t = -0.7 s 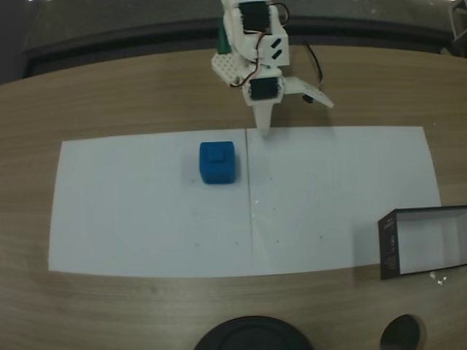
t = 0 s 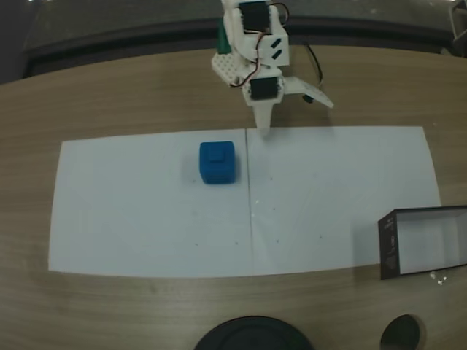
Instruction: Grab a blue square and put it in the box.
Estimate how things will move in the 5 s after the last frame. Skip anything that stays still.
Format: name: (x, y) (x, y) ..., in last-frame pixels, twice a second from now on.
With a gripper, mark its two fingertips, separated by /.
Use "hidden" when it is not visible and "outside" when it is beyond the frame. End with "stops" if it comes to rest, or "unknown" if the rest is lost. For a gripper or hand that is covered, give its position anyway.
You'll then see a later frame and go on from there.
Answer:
white robot gripper: (264, 137)/(263, 133) (264, 137)/(263, 133) (264, 137)/(263, 133) (261, 136)/(260, 131) (247, 128)/(247, 124) (233, 121)/(234, 117) (221, 121)/(223, 114) (214, 151)/(220, 131) (208, 181)/(217, 147) (212, 175)/(217, 152) (212, 178)/(217, 153)

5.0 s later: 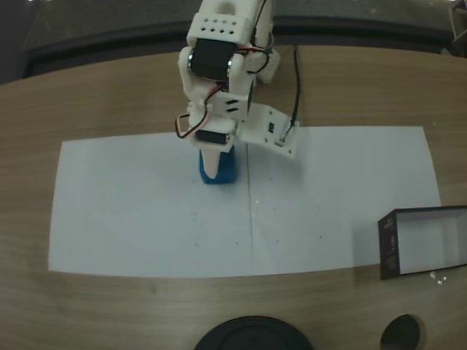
blue cube: (217, 163) (217, 163) (248, 179) (306, 203) (390, 211) (448, 210) (428, 234) (416, 247) (409, 253) stops
white robot gripper: (212, 178)/(217, 153) (212, 188)/(217, 159) (249, 202)/(249, 175) (315, 216)/(306, 193) (404, 219)/(381, 200) (463, 214)/(436, 198) (466, 208)/(438, 201) (418, 155)/(401, 152) (350, 98)/(345, 96) (265, 82)/(263, 80) (250, 97)/(250, 94)

